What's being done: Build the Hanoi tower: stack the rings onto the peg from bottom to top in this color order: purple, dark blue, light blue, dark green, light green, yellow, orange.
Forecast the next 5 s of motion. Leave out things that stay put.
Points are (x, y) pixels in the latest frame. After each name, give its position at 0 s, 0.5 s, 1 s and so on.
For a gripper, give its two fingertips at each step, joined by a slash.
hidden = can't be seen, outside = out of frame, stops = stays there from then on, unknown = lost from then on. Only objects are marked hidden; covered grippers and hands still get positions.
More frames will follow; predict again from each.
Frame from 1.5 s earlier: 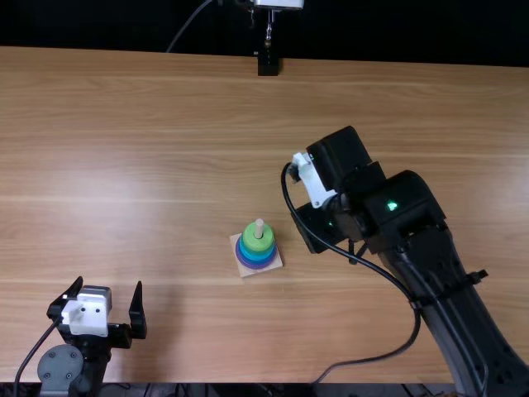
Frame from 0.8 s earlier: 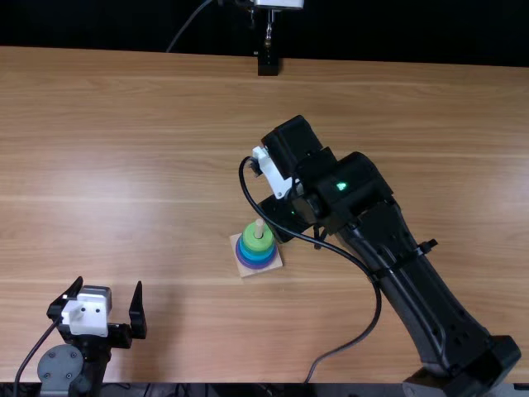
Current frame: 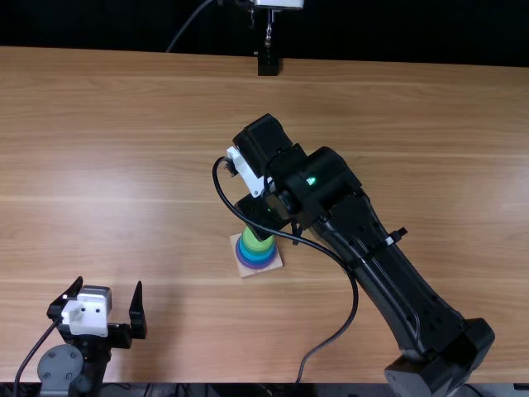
robot's right gripper: (246, 219)/(269, 200) (240, 224)/(263, 205) (239, 226)/(262, 207) (239, 227)/(262, 207) (242, 224)/(265, 205) (245, 224)/(268, 205) (239, 233)/(274, 205) (258, 195)/(303, 170) (300, 170)/(351, 167) (325, 193)/(374, 194) (327, 205)/(373, 203)

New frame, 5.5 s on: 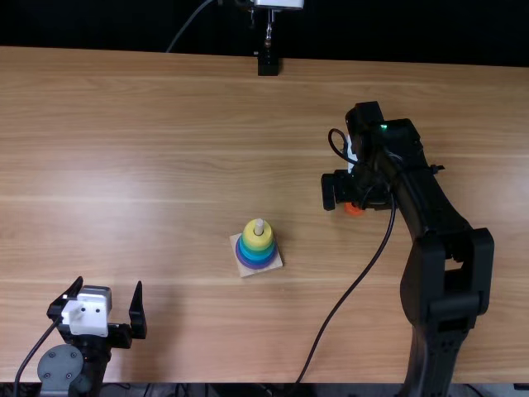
orange ring: (355, 205) (354, 205) (353, 204) (346, 203) (339, 201) (302, 215) hidden hidden hidden hidden hidden
robot's right gripper: (328, 205)/(373, 203) (327, 207)/(371, 206) (333, 199)/(360, 198) (337, 200)/(358, 199) (327, 192)/(349, 187) (282, 217)/(303, 203) (259, 212)/(280, 195) (251, 217)/(271, 200) (249, 217)/(269, 200) (243, 222)/(262, 205) (239, 226)/(261, 206)

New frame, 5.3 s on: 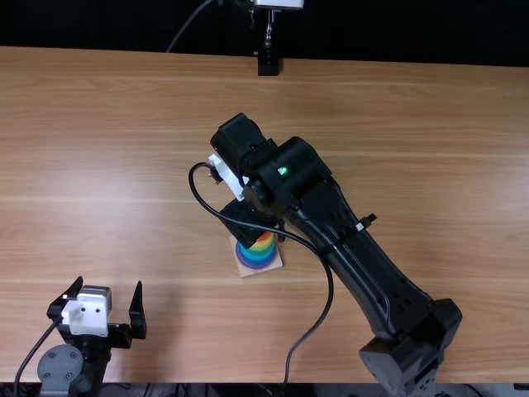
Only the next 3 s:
robot's right gripper: (234, 230)/(265, 203) (231, 187)/(271, 159) (329, 150)/(384, 134) (419, 174)/(484, 175) (422, 249)/(485, 257) (408, 265)/(466, 272) (402, 270)/(459, 276)

